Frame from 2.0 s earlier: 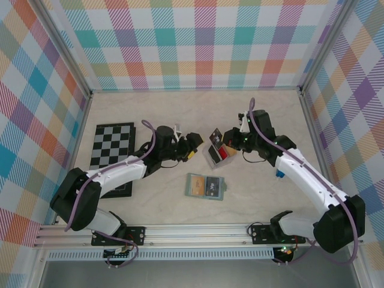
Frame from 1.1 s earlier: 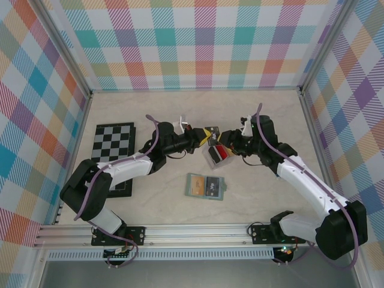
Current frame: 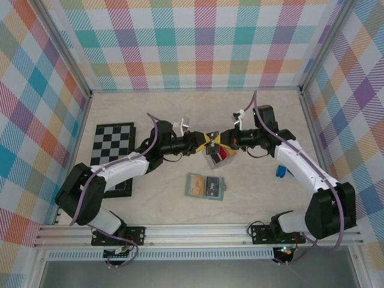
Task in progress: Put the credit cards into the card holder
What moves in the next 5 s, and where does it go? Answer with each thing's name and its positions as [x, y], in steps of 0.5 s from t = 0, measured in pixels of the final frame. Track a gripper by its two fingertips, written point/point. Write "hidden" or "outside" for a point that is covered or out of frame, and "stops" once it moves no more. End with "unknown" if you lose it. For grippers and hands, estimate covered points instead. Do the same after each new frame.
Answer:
black VIP credit card: [212, 143] [217, 167] [222, 186] [221, 186] [220, 184] [218, 179] [218, 180] [215, 181] [213, 182] [216, 180] [211, 184]
robot's left gripper: [207, 142]/[209, 139] [179, 166]/[190, 160] [179, 181]/[191, 177] [185, 185]/[190, 184] [187, 186]/[189, 185] [189, 186]/[190, 185] stops
robot's right gripper: [216, 141]/[216, 141] [219, 171]/[219, 171] [224, 182]/[224, 182] [224, 182]/[224, 182] [223, 182]/[223, 182] [221, 177]/[221, 177] [217, 177]/[218, 177] [215, 179]/[216, 179] [213, 179]/[214, 180] [216, 175]/[217, 175] [213, 182]/[213, 182]

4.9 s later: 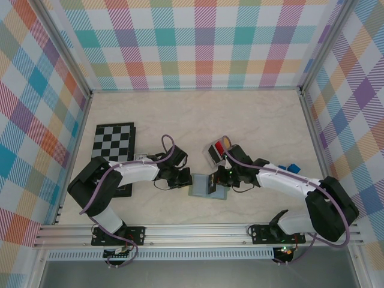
black VIP credit card: [212, 184] [206, 184] [205, 184] [203, 184] [200, 184] stops
robot's left gripper: [190, 185]/[191, 184] [190, 185]/[191, 184] [190, 185]/[191, 184] [190, 184]/[191, 184] [190, 184]/[191, 184] [185, 183]/[189, 181] [196, 154]/[207, 150] [204, 156]/[210, 153] [206, 155]/[209, 154] stops
robot's right gripper: [214, 181]/[214, 181] [209, 182]/[209, 183] [207, 182]/[208, 183] [206, 183]/[211, 185] [205, 184]/[206, 185] [208, 174]/[213, 175] [229, 149]/[238, 150] [225, 145]/[232, 145] [221, 149]/[226, 148] stops

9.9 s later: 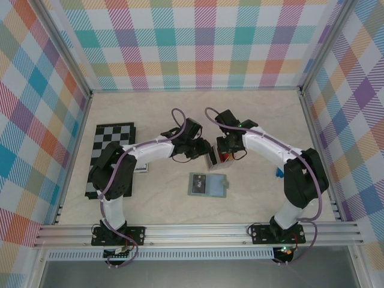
robot's right gripper: [226, 148]/[227, 148] [226, 150]/[229, 149] [220, 154]/[227, 152] [223, 152]/[227, 150] [223, 151]/[228, 149] [225, 150]/[230, 149] [226, 149]/[228, 149] [225, 148]/[225, 148] [224, 148]/[224, 148] [225, 149]/[226, 149] [220, 152]/[226, 152]

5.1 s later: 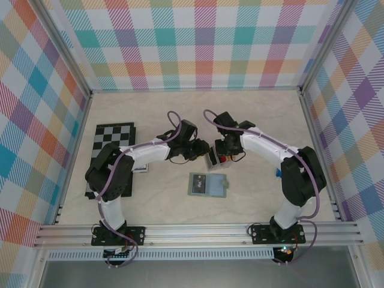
robot's right gripper: [221, 152]/[228, 151] [218, 155]/[224, 154] [212, 154]/[219, 154] [211, 154]/[217, 154] [209, 153]/[215, 153] [211, 153]/[217, 153] [210, 153]/[218, 154] [211, 155]/[218, 155] [212, 154]/[218, 154] [213, 152]/[216, 153] [214, 151]/[217, 151]

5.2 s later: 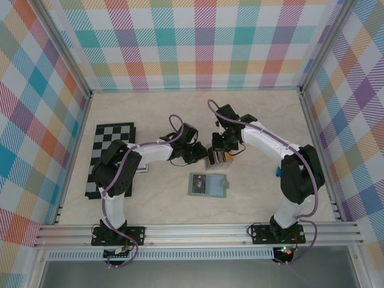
red credit card: [218, 150] [221, 147] [220, 150] [221, 152] [221, 149] [216, 142] [208, 147] [201, 173] [206, 182] [209, 183] [211, 183]
robot's left gripper: [205, 157]/[207, 156] [205, 157]/[207, 156] [205, 157]/[207, 156] [205, 157]/[207, 156] [199, 151]/[207, 146] [209, 142]/[212, 137] [210, 141]/[210, 141] [198, 176]/[198, 176] [205, 182]/[205, 182] [208, 183]/[208, 183] [211, 183]/[211, 183]
robot's right gripper: [215, 149]/[217, 149] [222, 145]/[223, 145] [216, 147]/[216, 147] [224, 148]/[224, 148] [223, 149]/[223, 149] [218, 141]/[218, 141] [216, 142]/[219, 144] [222, 177]/[233, 181] [220, 179]/[231, 182] stops

